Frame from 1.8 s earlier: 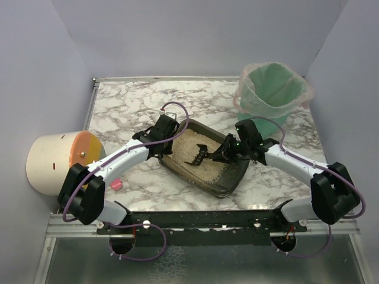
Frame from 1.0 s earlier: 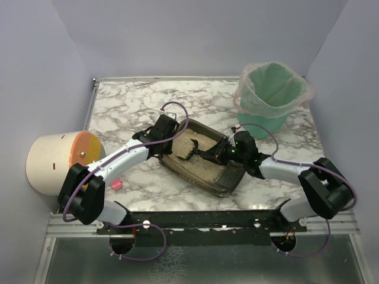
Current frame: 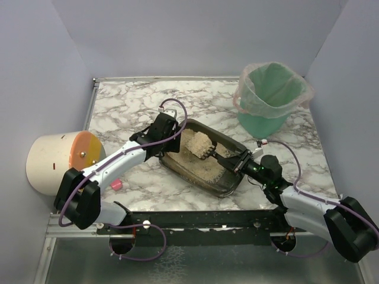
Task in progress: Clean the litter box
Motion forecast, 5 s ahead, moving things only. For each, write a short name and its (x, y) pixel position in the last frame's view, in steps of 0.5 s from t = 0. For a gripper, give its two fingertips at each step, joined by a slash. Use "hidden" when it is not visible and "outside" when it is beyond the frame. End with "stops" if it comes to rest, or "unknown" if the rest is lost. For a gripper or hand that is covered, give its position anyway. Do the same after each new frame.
black slotted litter scoop: (210, 151) (214, 144) (214, 143) (213, 144) (212, 145) (211, 146) (210, 143) (207, 146) (209, 136) (219, 113) (253, 87)
robot's left gripper: (162, 143)/(178, 146) (160, 139)/(178, 141) (158, 137)/(177, 139) (156, 136)/(176, 138) stops
robot's right gripper: (219, 160)/(220, 161) (227, 153)/(227, 154) (226, 152)/(226, 153) (227, 153)/(227, 154) (225, 152)/(226, 153) (223, 156)/(223, 157) (223, 153)/(223, 154) (221, 155)/(221, 156) (222, 151)/(222, 152) (228, 133)/(228, 134) (257, 98)/(258, 100)

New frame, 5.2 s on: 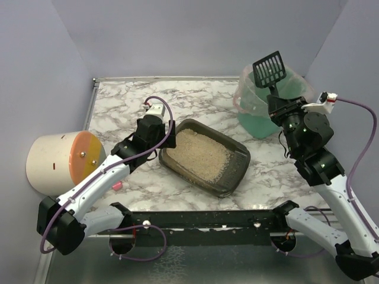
black slotted litter scoop: (271, 79) (280, 80) (269, 80) (256, 77) (243, 73) (229, 110) (216, 146) (206, 146) (202, 146) (202, 151) (201, 153)
robot's right gripper: (271, 96)/(273, 98) (279, 91)/(283, 92) (273, 94)/(276, 92) (271, 84)/(276, 82) (250, 94)/(254, 93) (240, 120)/(243, 119) (226, 154)/(228, 153) (213, 152)/(215, 153) (208, 151)/(210, 152) (209, 155)/(218, 158) (227, 147)/(242, 149)

